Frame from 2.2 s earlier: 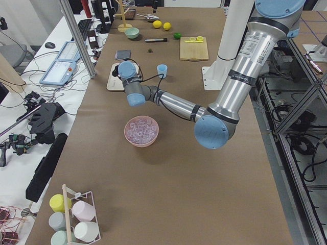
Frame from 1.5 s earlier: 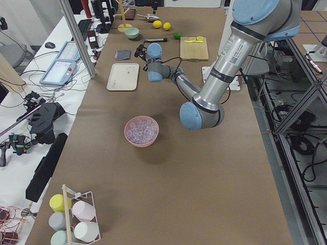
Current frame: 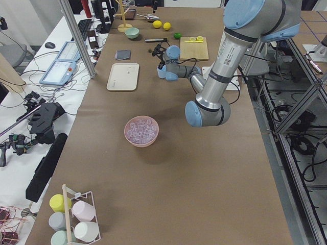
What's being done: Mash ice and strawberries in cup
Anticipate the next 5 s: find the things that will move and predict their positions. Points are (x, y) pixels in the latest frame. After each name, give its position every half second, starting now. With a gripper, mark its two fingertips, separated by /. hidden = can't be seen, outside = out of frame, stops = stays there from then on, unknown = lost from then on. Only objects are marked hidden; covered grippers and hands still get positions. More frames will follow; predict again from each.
robot's left gripper: (160, 66)/(163, 61) (154, 67)/(160, 58) (137, 75)/(143, 65) (118, 93)/(128, 83) (106, 118)/(119, 107) (101, 144)/(114, 133) (99, 157)/(111, 143) (99, 161)/(111, 146) (99, 161)/(111, 146) (101, 158)/(113, 144) (101, 158)/(113, 143)
robot's right gripper: (153, 14)/(152, 9) (152, 14)/(151, 9) (152, 14)/(150, 9) (152, 15)/(150, 10) (152, 15)/(150, 10) (150, 15)/(149, 10) (144, 19)/(143, 14) (141, 29)/(141, 23) (143, 40)/(143, 34) (144, 48)/(145, 42) (147, 52)/(148, 45)

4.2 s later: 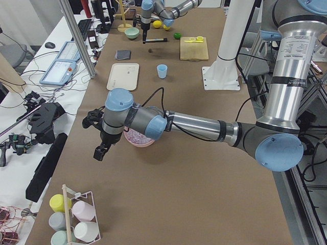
small dark red strawberry: (150, 51) (150, 51) (150, 51) (150, 51) (150, 51) (148, 48) (145, 45) (146, 46) (147, 47) (151, 51) (157, 57)
robot's right gripper: (143, 43)/(144, 37) (145, 49)/(146, 43) (148, 52)/(148, 46) (148, 53)/(148, 48) (149, 53)/(149, 48) (148, 52)/(148, 49) (143, 45)/(143, 43) (140, 39)/(140, 37) (143, 44)/(143, 43) (152, 54)/(150, 53) (159, 62)/(158, 60)

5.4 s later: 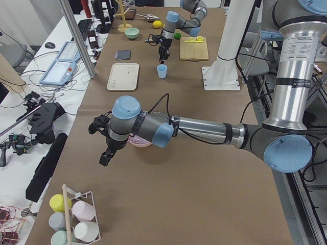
robot's left gripper: (105, 164)/(117, 150) (105, 165)/(117, 150) (105, 165)/(117, 150) (105, 164)/(117, 149) (105, 164)/(117, 149) (105, 164)/(117, 150) (108, 164)/(120, 150) (109, 164)/(121, 150) (108, 162)/(121, 148) (110, 164)/(123, 150) (111, 164)/(124, 150)
robot's right gripper: (160, 63)/(159, 62) (161, 65)/(158, 62) (158, 61)/(154, 56) (149, 49)/(147, 45) (141, 35)/(140, 30) (140, 32)/(139, 26) (144, 36)/(144, 30) (147, 40)/(147, 34) (148, 43)/(147, 37) (148, 44)/(147, 39) (147, 42)/(146, 40)

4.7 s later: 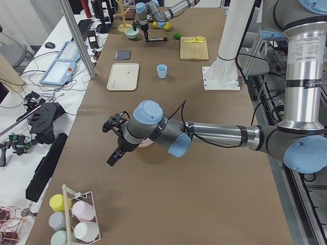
steel muddler with black tip: (156, 39) (152, 35) (147, 30) (142, 27) (136, 26) (132, 28) (136, 35) (141, 41) (147, 46) (153, 50) (156, 53)
robot's left gripper: (111, 164)/(124, 150) (111, 164)/(124, 150) (110, 163)/(123, 149) (113, 165)/(125, 151) (116, 169)/(128, 154) (119, 169)/(131, 155) (121, 173)/(132, 158) (125, 174)/(136, 159) (126, 175)/(136, 159) stops
robot's right gripper: (147, 43)/(147, 40) (146, 42)/(146, 40) (138, 35)/(138, 33) (131, 24)/(130, 22) (124, 15)/(124, 14) (121, 19)/(121, 18) (127, 25)/(127, 25) (135, 31)/(135, 30) (142, 34)/(142, 33) (148, 39)/(147, 37) (152, 43)/(152, 41)

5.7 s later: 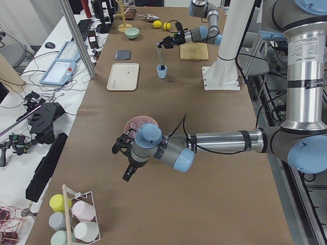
steel muddler with black tip: (161, 57) (161, 59) (161, 60) (160, 58) (159, 54) (158, 54) (159, 56) (160, 58) (159, 57) (157, 52) (150, 43)
robot's left gripper: (127, 177)/(138, 161) (127, 177)/(138, 162) (128, 179)/(138, 163) (128, 179)/(138, 163) (128, 177)/(139, 161) (128, 176)/(138, 160) (124, 174)/(135, 158) (122, 172)/(133, 157) (122, 171)/(133, 156) (120, 169)/(131, 154) (115, 163)/(126, 147)
robot's right gripper: (156, 46)/(156, 44) (156, 48)/(156, 46) (156, 49)/(156, 47) (155, 45)/(155, 43) (152, 41)/(152, 39) (153, 44)/(152, 42) (153, 46)/(153, 44) (154, 48)/(153, 46) (155, 49)/(154, 47) (150, 43)/(149, 41) (138, 32)/(137, 30)

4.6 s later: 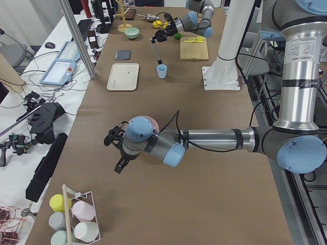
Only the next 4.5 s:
steel muddler with black tip: (156, 52) (149, 42) (141, 32) (143, 31) (149, 32) (154, 35) (156, 36) stops
robot's left gripper: (120, 169)/(131, 154) (113, 160)/(125, 145) (104, 149)/(117, 135) (102, 147)/(115, 133) (105, 144)/(118, 131) stops
robot's right gripper: (148, 40)/(147, 39) (136, 30)/(135, 29) (129, 24)/(129, 23) (132, 26)/(132, 25) (139, 30)/(139, 29) (145, 36)/(145, 35) (146, 38)/(146, 37) stops

